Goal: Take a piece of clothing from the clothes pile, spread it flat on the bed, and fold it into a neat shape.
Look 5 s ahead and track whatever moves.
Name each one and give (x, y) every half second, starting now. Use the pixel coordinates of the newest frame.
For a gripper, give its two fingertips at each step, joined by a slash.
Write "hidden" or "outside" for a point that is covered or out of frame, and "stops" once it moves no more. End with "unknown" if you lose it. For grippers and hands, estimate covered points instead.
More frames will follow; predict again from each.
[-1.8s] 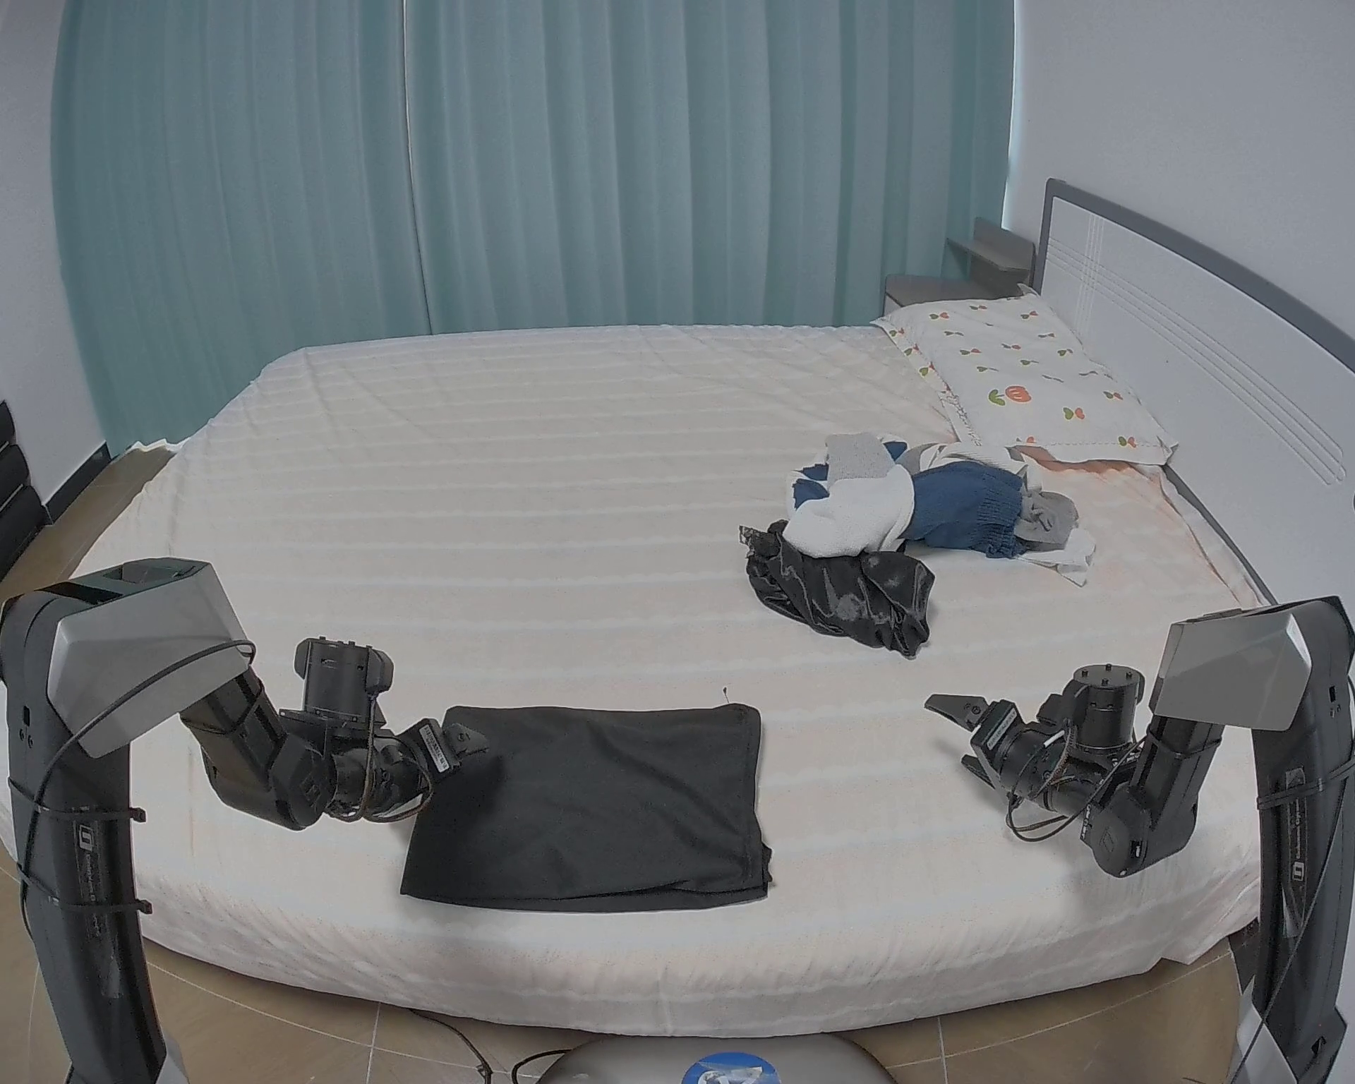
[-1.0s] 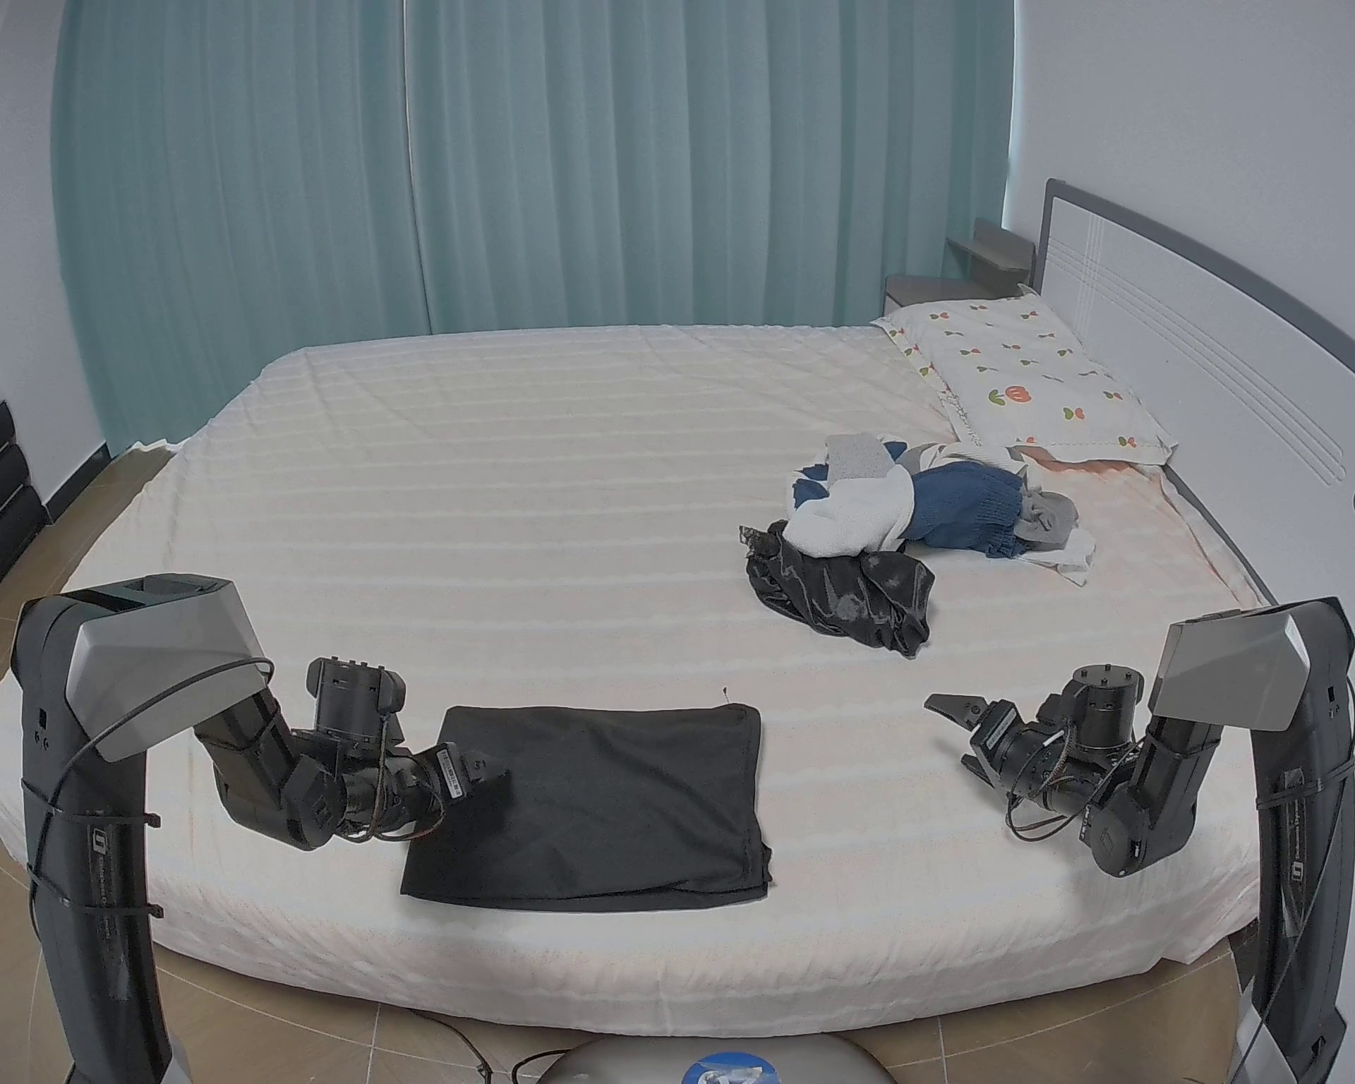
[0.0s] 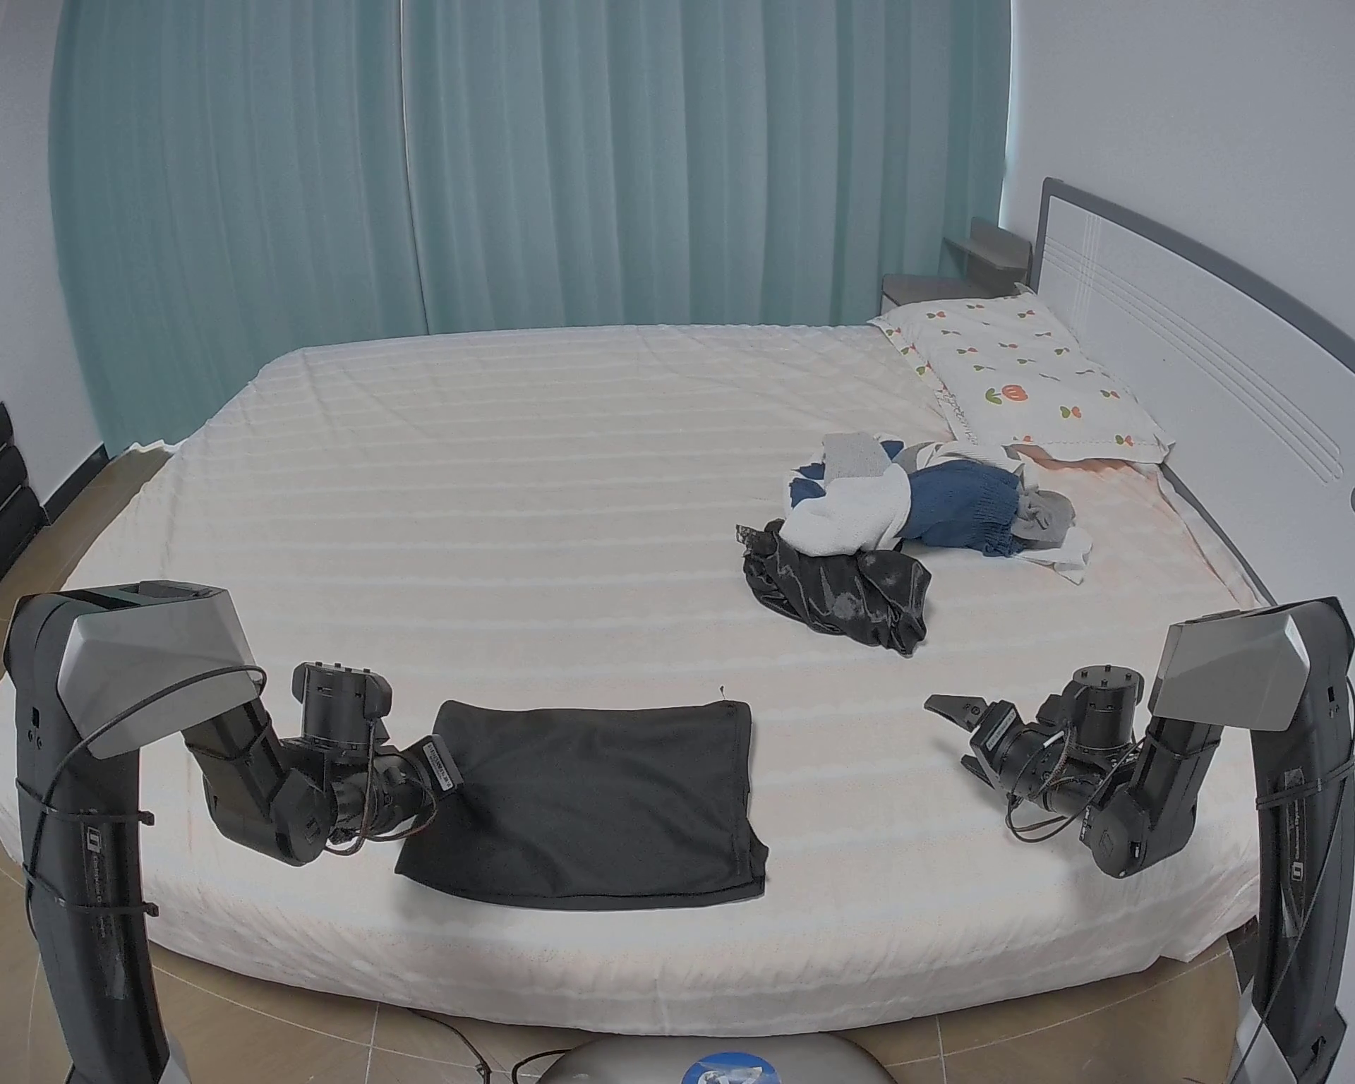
black folded pants: (586, 805) (595, 809) (595, 813) (593, 819) (594, 827) stops
robot's left gripper: (452, 776)/(457, 773) (442, 778)/(447, 775) (438, 784)/(443, 781) (434, 793)/(439, 789) (432, 801)/(438, 797) (403, 791)/(471, 743) (429, 742)/(492, 694) (450, 731)/(456, 727) (428, 722)/(431, 720) (397, 747)/(452, 698) (389, 751)/(439, 690)
robot's right gripper: (933, 694)/(967, 751) (933, 695)/(966, 751) (933, 695)/(967, 752) (933, 697)/(967, 753) (933, 696)/(966, 753) (933, 697)/(967, 753) (932, 696)/(966, 752) (932, 696)/(966, 752) (932, 696)/(966, 752) (924, 696)/(959, 751) (782, 731)/(839, 773)

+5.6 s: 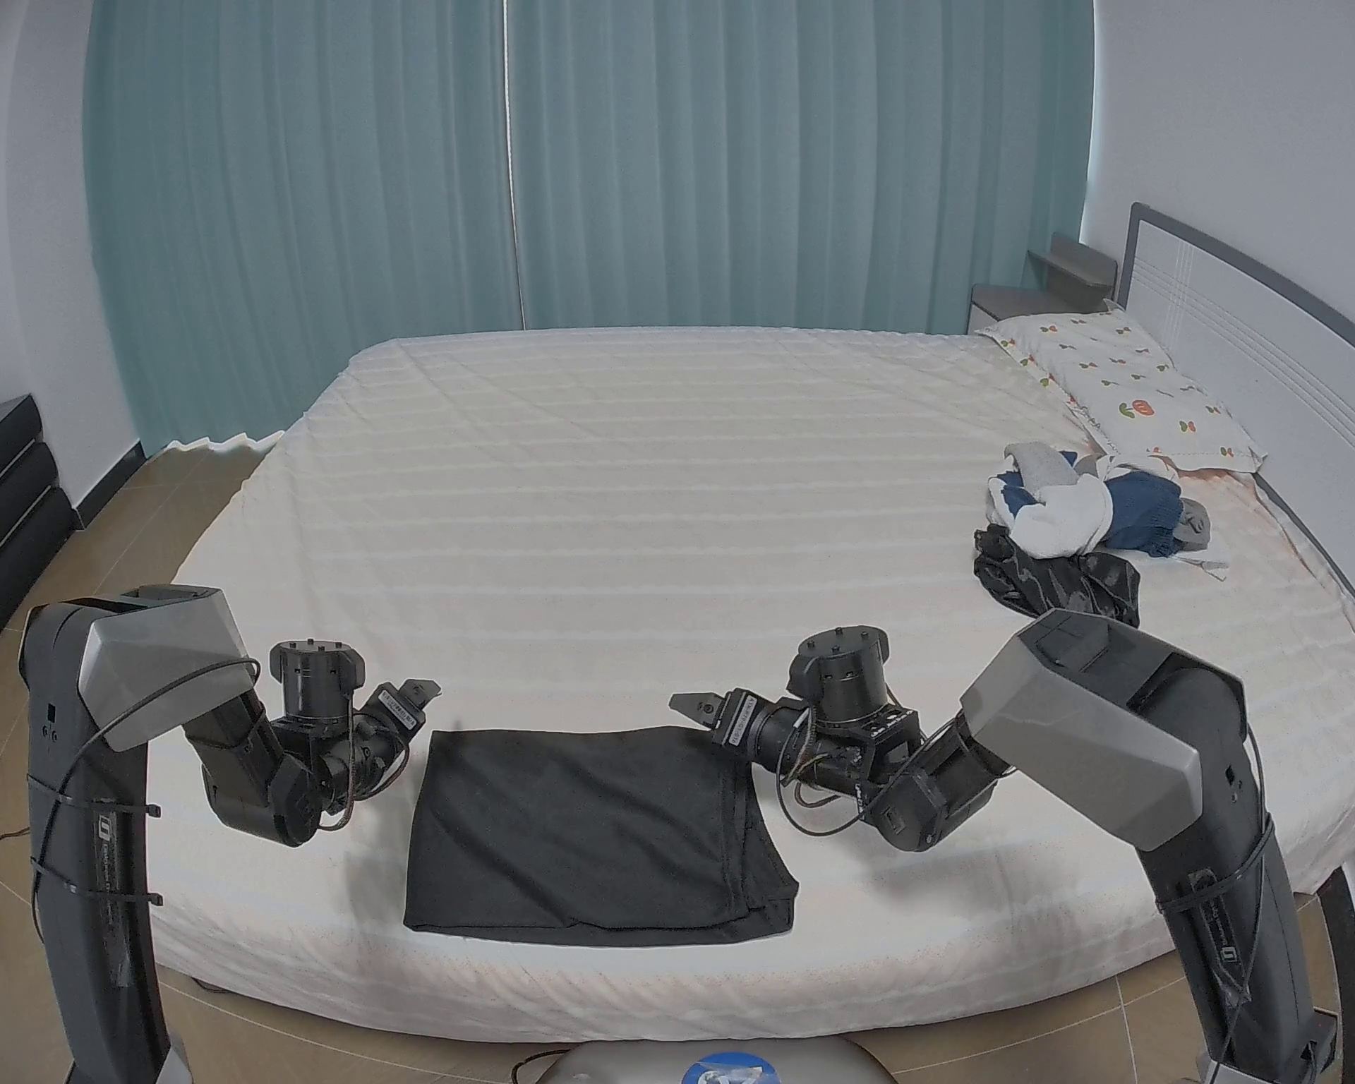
robot's left gripper: (387, 751)/(437, 689) (387, 750)/(437, 688) (387, 749)/(437, 687) (388, 749)/(437, 687) (388, 749)/(437, 686) (388, 749)/(437, 687) (388, 749)/(437, 687) (388, 749)/(437, 686) (388, 749)/(437, 687) (388, 749)/(438, 688) (377, 740)/(417, 669)
robot's right gripper: (680, 690)/(751, 725) (718, 702)/(726, 706) (748, 699)/(751, 701) (688, 695)/(758, 727) (721, 714)/(726, 716) (739, 706)/(743, 708) (743, 709)/(746, 711) (748, 713)/(752, 715) (755, 718)/(758, 720) (730, 699)/(798, 727) (847, 691)/(911, 728)

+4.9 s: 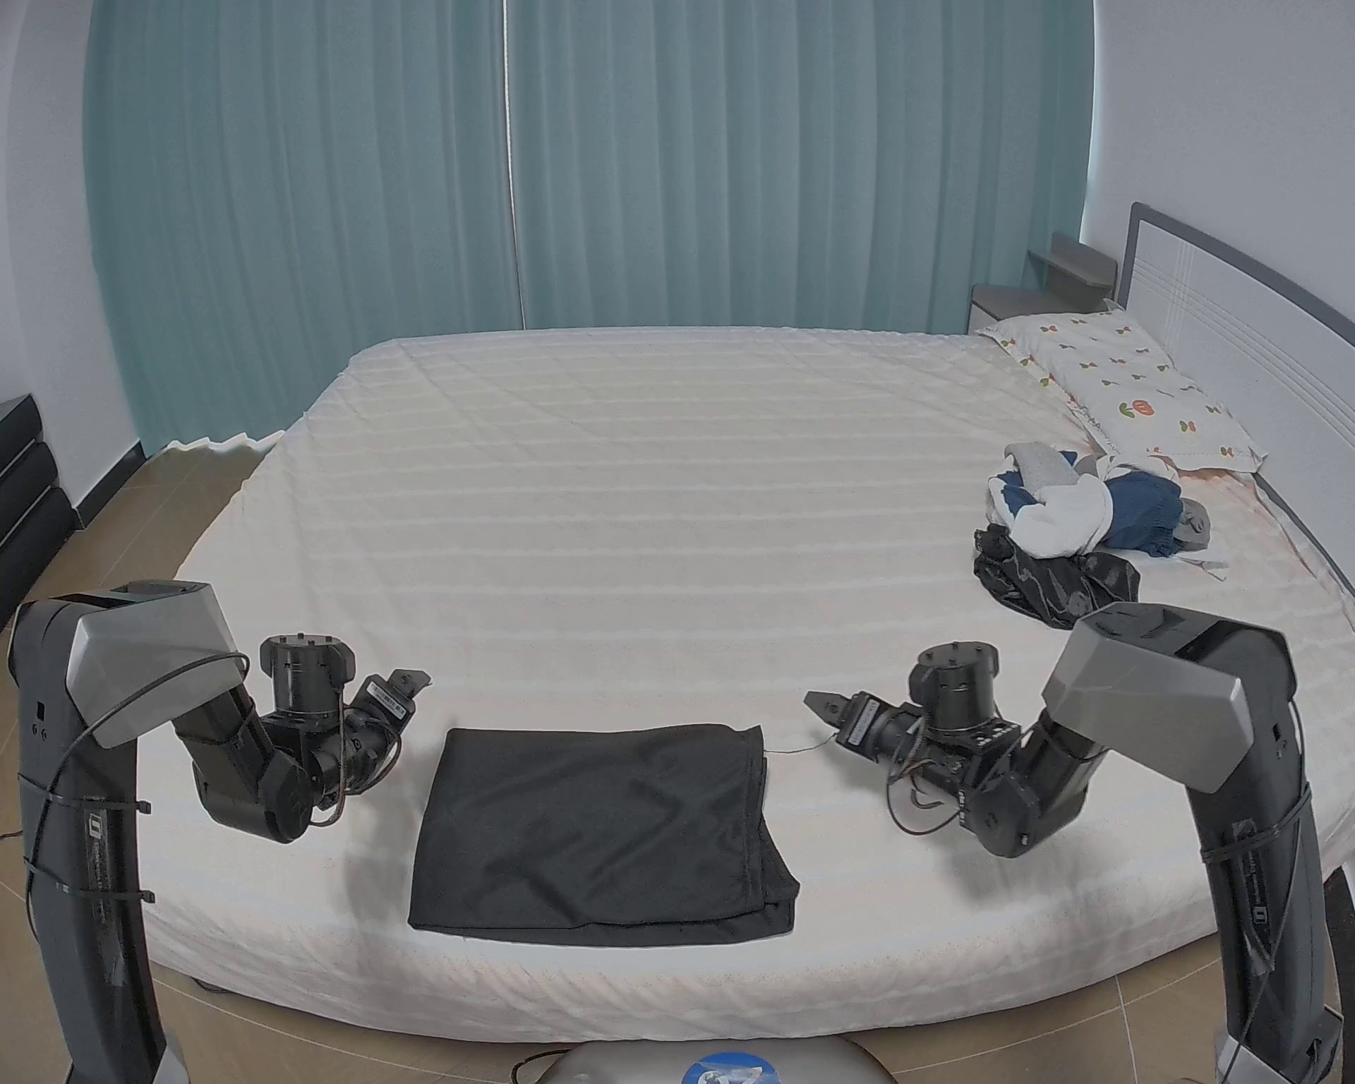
robot's left gripper: (382, 747)/(425, 679) (328, 687)/(372, 613) (224, 642)/(278, 572) (150, 698)/(206, 656) (99, 805)/(165, 818) (93, 870)/(173, 917) (80, 899)/(174, 966) (54, 892)/(148, 944) (25, 886)/(119, 922) (58, 904)/(152, 948) (59, 903)/(156, 951)
robot's right gripper: (818, 687)/(884, 723) (997, 673)/(1056, 718) (1155, 661)/(1217, 684) (1231, 823)/(1299, 803) (1272, 923)/(1345, 884) (1298, 914)/outside (1326, 887)/outside (1272, 914)/(1345, 863) stops

